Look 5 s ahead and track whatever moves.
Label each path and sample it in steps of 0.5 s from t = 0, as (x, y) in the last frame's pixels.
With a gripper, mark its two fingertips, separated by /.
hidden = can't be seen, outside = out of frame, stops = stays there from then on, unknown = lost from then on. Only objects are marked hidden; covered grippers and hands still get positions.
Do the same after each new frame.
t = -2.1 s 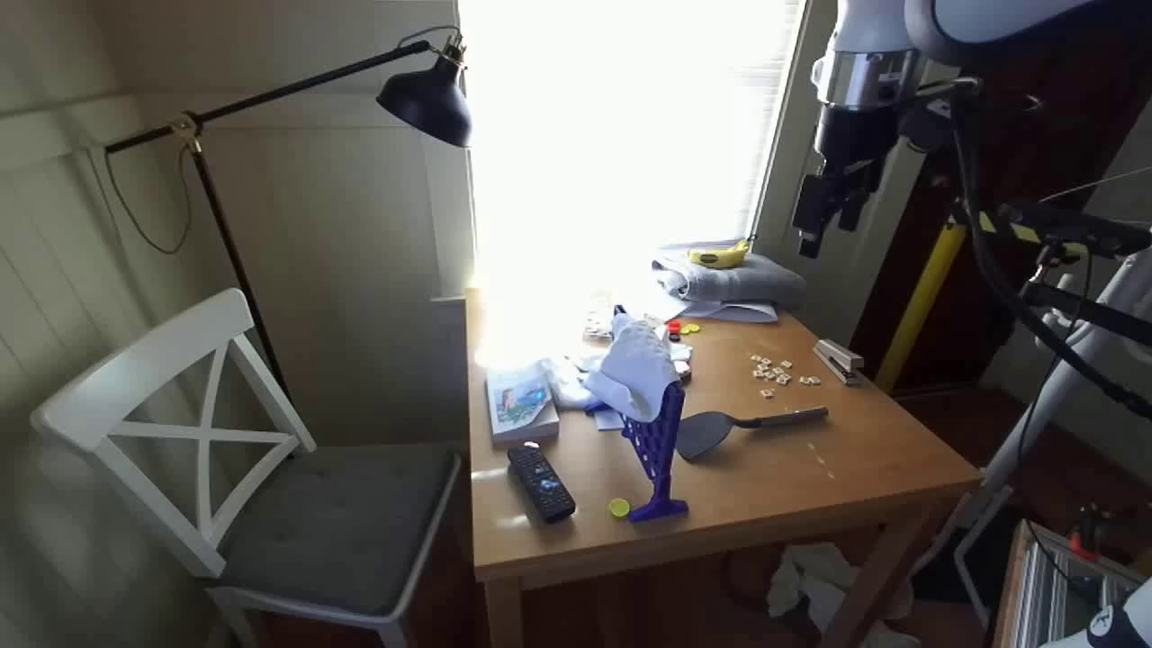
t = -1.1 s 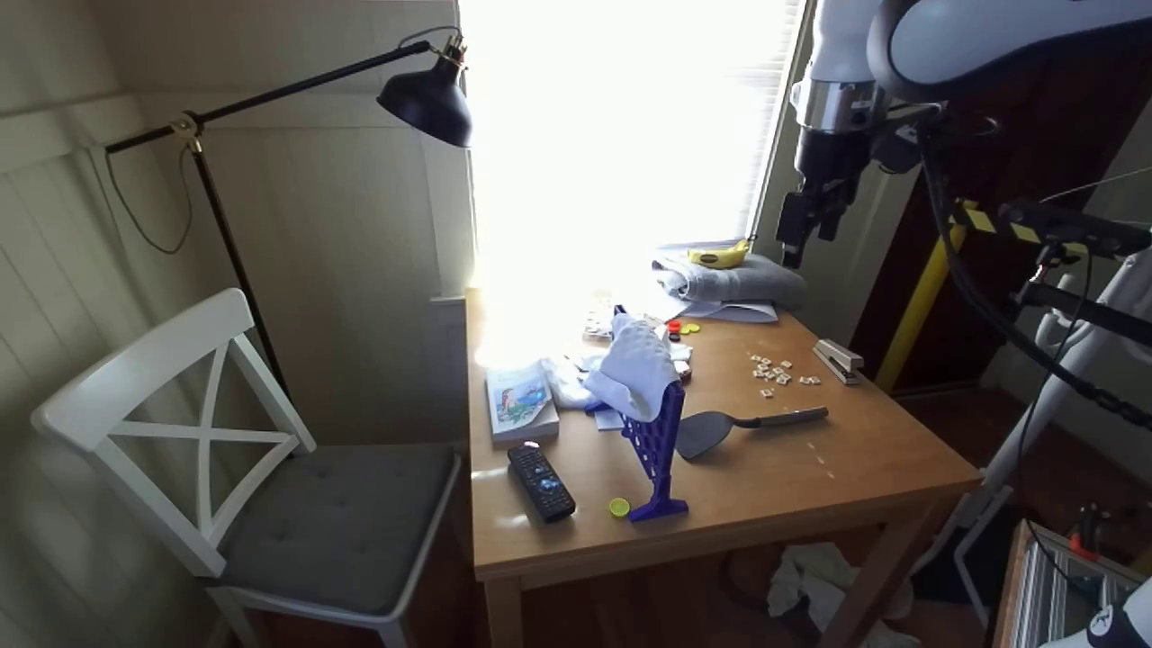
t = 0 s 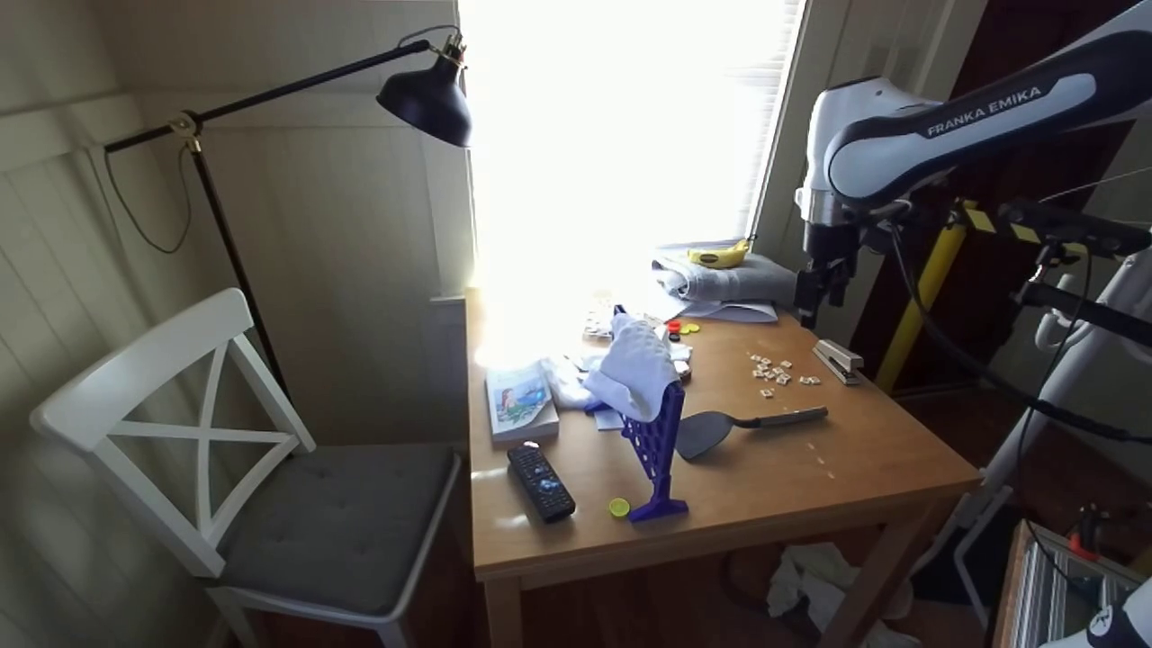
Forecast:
gripper: (836, 305)/(810, 326) (838, 326)/(808, 341) (854, 365)/(816, 369) (853, 382)/(815, 384) (829, 371)/(793, 378) (826, 370)/(790, 378) (806, 375)/(771, 384) (788, 383)/(752, 390) (781, 379)/(745, 385) (780, 390)/(746, 391) (788, 389)/(755, 388)

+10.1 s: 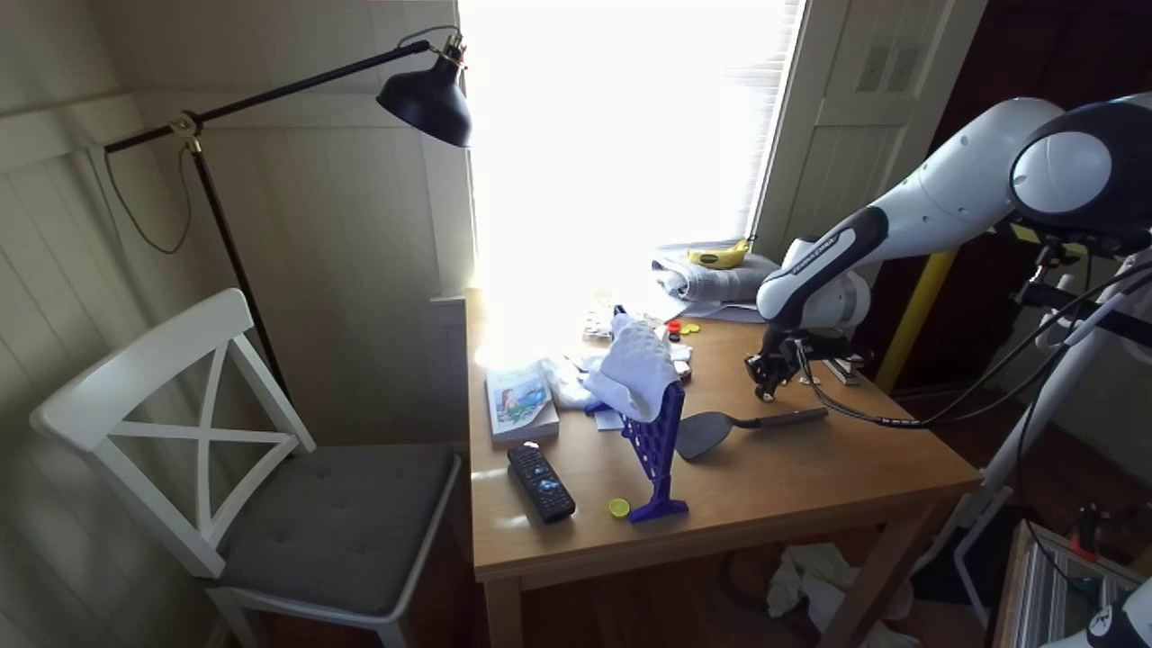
small cream letter tile: (763, 392) (751, 387) (731, 383) stops
gripper: (769, 394)/(761, 395) (756, 389)/(747, 389) (736, 384)/(727, 385) (734, 386)/(721, 387) (746, 382)/(714, 385) (772, 374)/(734, 377) (806, 376)/(770, 380) (797, 374)/(772, 385) (785, 380)/(770, 395) (773, 377)/(766, 395) (773, 382)/(768, 401)

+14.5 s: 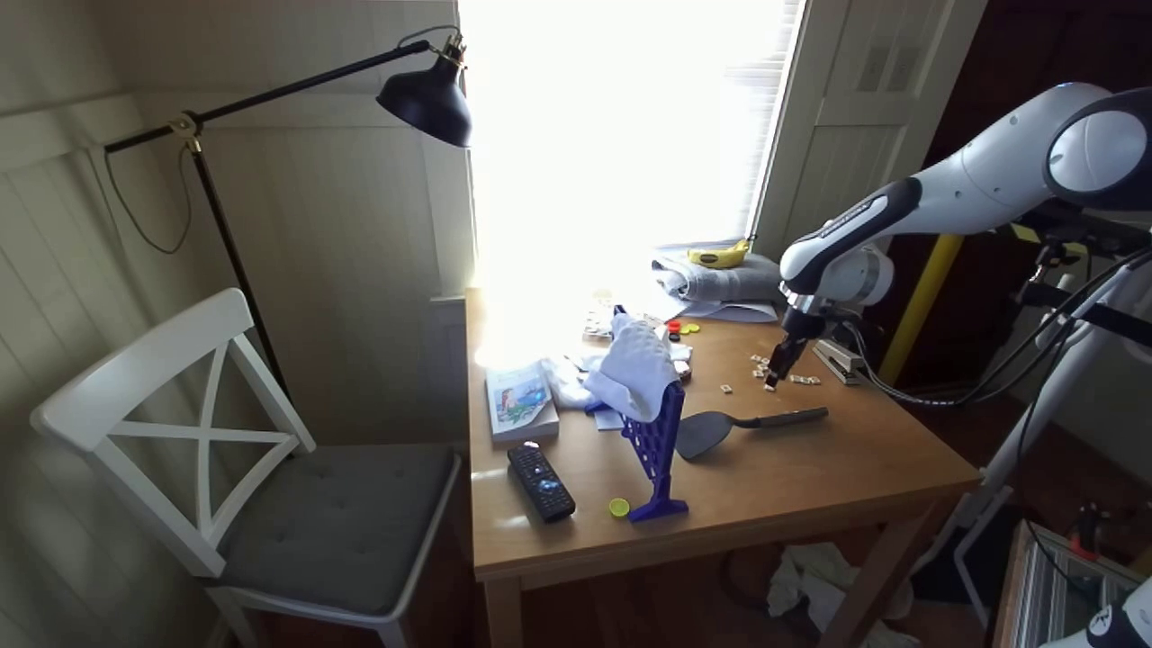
small cream letter tile: (769, 387) (769, 386) (770, 386) (772, 384) (763, 369) (745, 361) (707, 371) (695, 364) stops
gripper: (781, 379)/(772, 386) (775, 372)/(770, 390) (772, 380)/(769, 395) (773, 381)/(770, 385) (772, 377)/(769, 379) (758, 363)/(754, 362) (754, 352)/(739, 347) (761, 351)/(737, 344) (751, 354)/(725, 354) (750, 354)/(724, 353) (740, 348)/(725, 355)

